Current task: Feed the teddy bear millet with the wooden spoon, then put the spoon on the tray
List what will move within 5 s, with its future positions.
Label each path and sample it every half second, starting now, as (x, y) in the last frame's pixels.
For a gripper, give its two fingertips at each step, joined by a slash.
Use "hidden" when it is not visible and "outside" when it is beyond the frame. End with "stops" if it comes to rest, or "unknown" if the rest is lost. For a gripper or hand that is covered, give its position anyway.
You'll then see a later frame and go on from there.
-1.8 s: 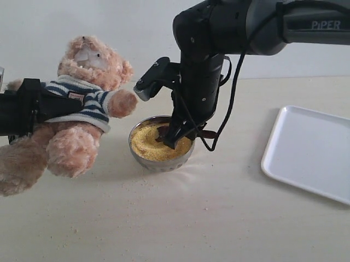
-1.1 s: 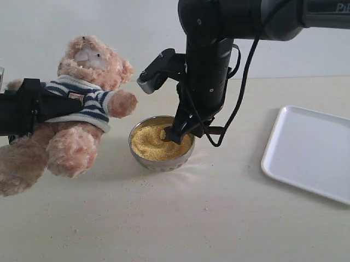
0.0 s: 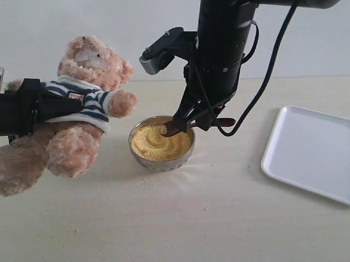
dark wooden spoon: (196, 126) (196, 123) (195, 104) (173, 72) (136, 48) (115, 42) (114, 49) (117, 51) (121, 50) (126, 47) (130, 43)
robot's right gripper: (200, 128)/(205, 121) (200, 125)/(205, 119) (207, 113)/(212, 106) (172, 67)/(178, 62) (142, 41)/(148, 36) (127, 59)/(132, 52) (127, 54)/(131, 46) (133, 56)/(133, 46) (132, 46)/(131, 36) (128, 38)/(126, 27) (139, 51)/(141, 41)

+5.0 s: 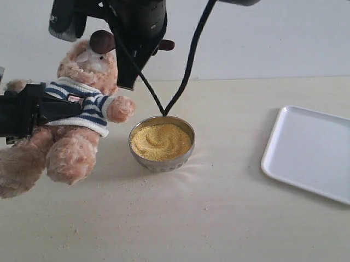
teddy bear in striped sweater: (68, 119) (63, 116) (60, 115) (59, 115) (62, 127) (65, 132) (72, 137) (78, 142) (75, 147) (72, 151) (74, 150)
dark wooden spoon: (130, 43) hidden (316, 13) (301, 93) (294, 140) (293, 145) stops
robot's left gripper: (74, 122)/(84, 109) (73, 121)/(83, 109) (63, 119)/(73, 106) (63, 119)/(73, 106) (63, 131)/(74, 119) (72, 138)/(81, 125) (71, 139)/(83, 124) (68, 141)/(84, 123) (65, 142)/(73, 135) (60, 145)/(69, 138) (52, 151)/(78, 131)
robot's right gripper: (139, 51)/(141, 41) outside outside (296, 100)/(305, 98) (295, 154)/(303, 153) (294, 152)/(303, 151) stops

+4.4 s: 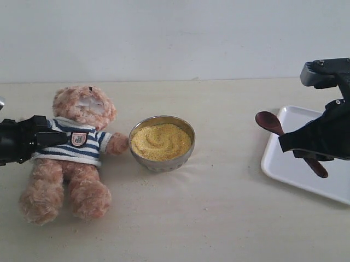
dark wooden spoon: (291, 144) (291, 144) (289, 142) (287, 142) (284, 142) (284, 142) (284, 144) (283, 143) (278, 145) (276, 147) (276, 148)
robot's left gripper: (60, 145)/(69, 138) (52, 151)/(77, 131) (34, 139)/(61, 120) (15, 134)/(30, 126) outside outside outside outside outside outside outside
robot's right gripper: (292, 150)/(301, 149) (292, 150)/(301, 149) (291, 149)/(299, 148) (286, 148)/(294, 147) (286, 148)/(294, 147) (286, 148)/(294, 147) (286, 151)/(294, 150) (284, 149)/(293, 148) (279, 153)/(287, 152) stops

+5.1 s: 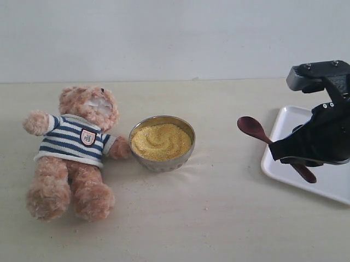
dark wooden spoon: (276, 148) (273, 148) (271, 148) (271, 148) (267, 94) (301, 109) (311, 134) (314, 145) (311, 151) stops
robot's right gripper: (279, 155)/(287, 154) (276, 153)/(284, 152) (274, 155)/(282, 154) (274, 155)/(282, 154) (269, 103)/(277, 102) (323, 130)/(331, 130) (315, 152)/(323, 152) (313, 156)/(321, 155) (307, 158)/(325, 157) (297, 157)/(334, 156) (327, 116)/(331, 116)

